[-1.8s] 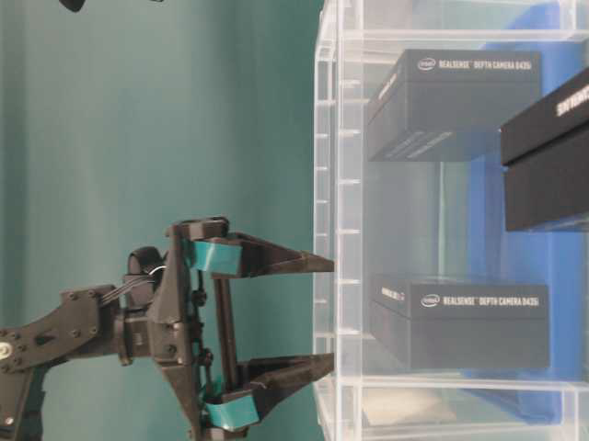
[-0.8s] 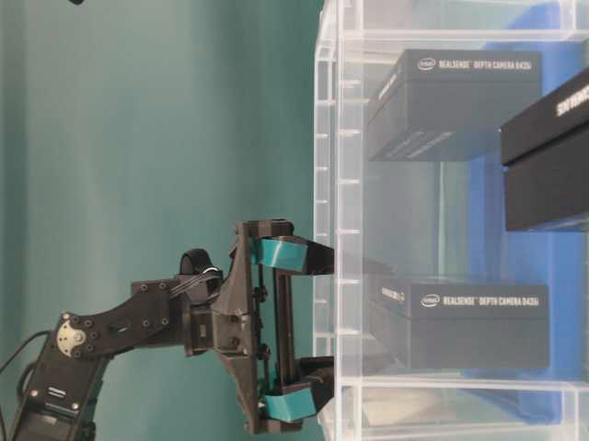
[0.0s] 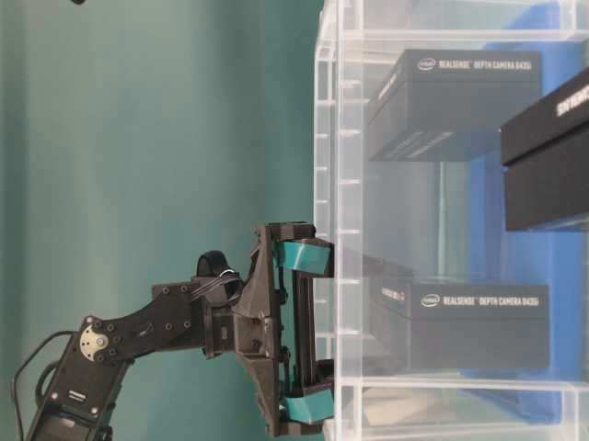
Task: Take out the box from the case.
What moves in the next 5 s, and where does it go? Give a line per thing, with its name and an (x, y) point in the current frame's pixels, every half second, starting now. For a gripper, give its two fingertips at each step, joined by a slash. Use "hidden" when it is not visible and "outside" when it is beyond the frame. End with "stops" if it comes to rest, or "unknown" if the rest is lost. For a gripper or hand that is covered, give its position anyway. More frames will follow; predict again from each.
black RealSense camera box: (462, 321) (462, 322) (459, 322) (368, 324) (277, 326) (204, 329) (204, 330) (204, 337) (202, 359) (193, 391) (168, 432)
robot's left gripper: (408, 361)/(404, 262) (408, 336)/(404, 275) (403, 342)/(400, 280) (349, 332)/(345, 269) (214, 342)/(205, 279) (172, 353)/(162, 288) (172, 353)/(162, 288) (169, 358)/(160, 293) (169, 367)/(160, 296) (159, 419)/(148, 328) outside/(104, 375)

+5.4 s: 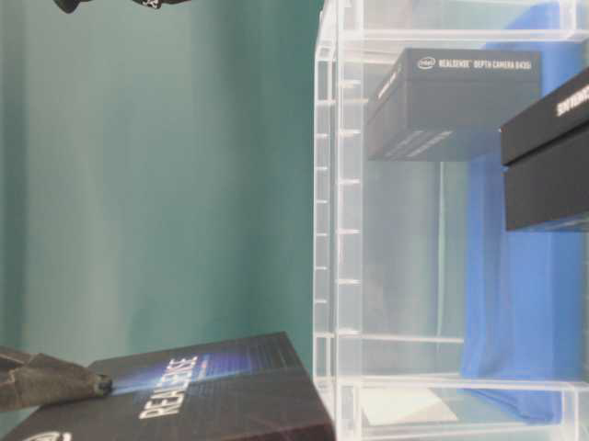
black RealSense camera box: (172, 439) (296, 439) (543, 439) (558, 439) (574, 439) (587, 439) stops
robot's left gripper: outside/(94, 394) outside/(181, 396) outside/(439, 404) outside/(561, 413) outside/(565, 364) outside/(565, 364) outside/(419, 325) outside/(100, 341) outside/(150, 434) outside outside

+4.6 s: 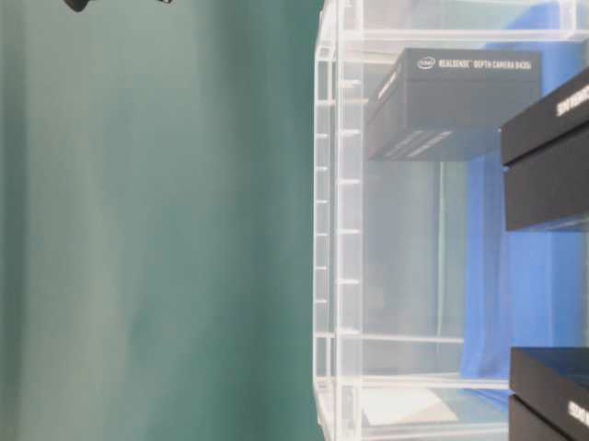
robot's right gripper: outside outside outside outside outside outside (273, 17)/outside (273, 108)/(284, 13) (280, 161)/(292, 65) (282, 170)/(296, 73) (285, 173)/(299, 77)

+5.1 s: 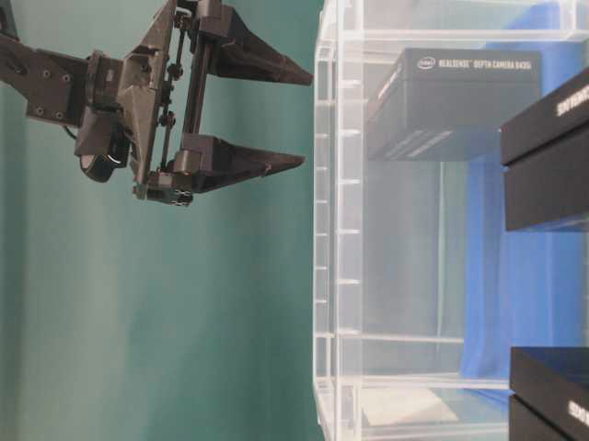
black RealSense camera box: (453, 105) (453, 105) (453, 105) (453, 105) (453, 105) (453, 105) (453, 105) (453, 105) (453, 102) (431, 97) (377, 92)
robot's right gripper: (287, 172)/(301, 76) (293, 173)/(306, 76) (302, 172)/(314, 75) (331, 165)/(343, 68) (346, 163)/(360, 68) (365, 172)/(378, 78) (386, 172)/(397, 77) (388, 170)/(399, 79) (389, 155)/(395, 87) (379, 147)/(383, 79) (298, 138)/(303, 68)

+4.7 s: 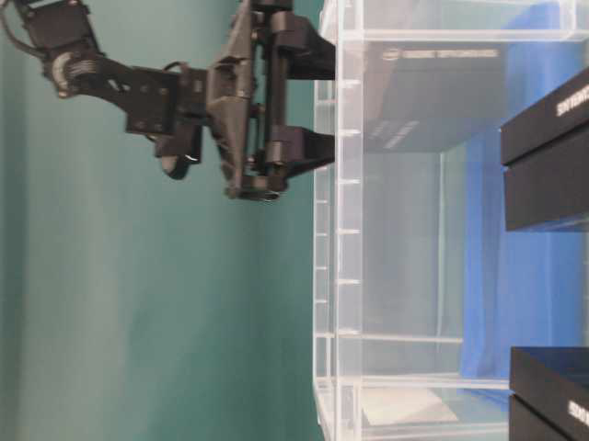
black RealSense camera box: (421, 96) (350, 90) (278, 85) (220, 79) (215, 72) (215, 72) (215, 72) (215, 69) (204, 54) (179, 20) (225, 0)
robot's right gripper: (360, 147)/(364, 79) (262, 135)/(270, 66) (201, 138)/(211, 69) (155, 125)/(163, 52) (154, 121)/(161, 49) (154, 121)/(161, 49) (154, 121)/(161, 49) (152, 122)/(160, 49) (137, 111)/(144, 27) (105, 70)/outside (73, 6)/outside

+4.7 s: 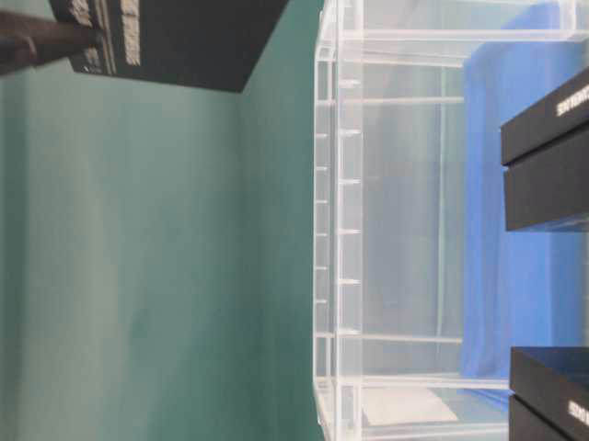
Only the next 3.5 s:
black RealSense camera box: (166, 0) (270, 0) (374, 0) (478, 0) (533, 0) (568, 0) (575, 0) (587, 0)
robot's right gripper: (81, 37)/outside (80, 3)/outside outside outside outside outside outside outside

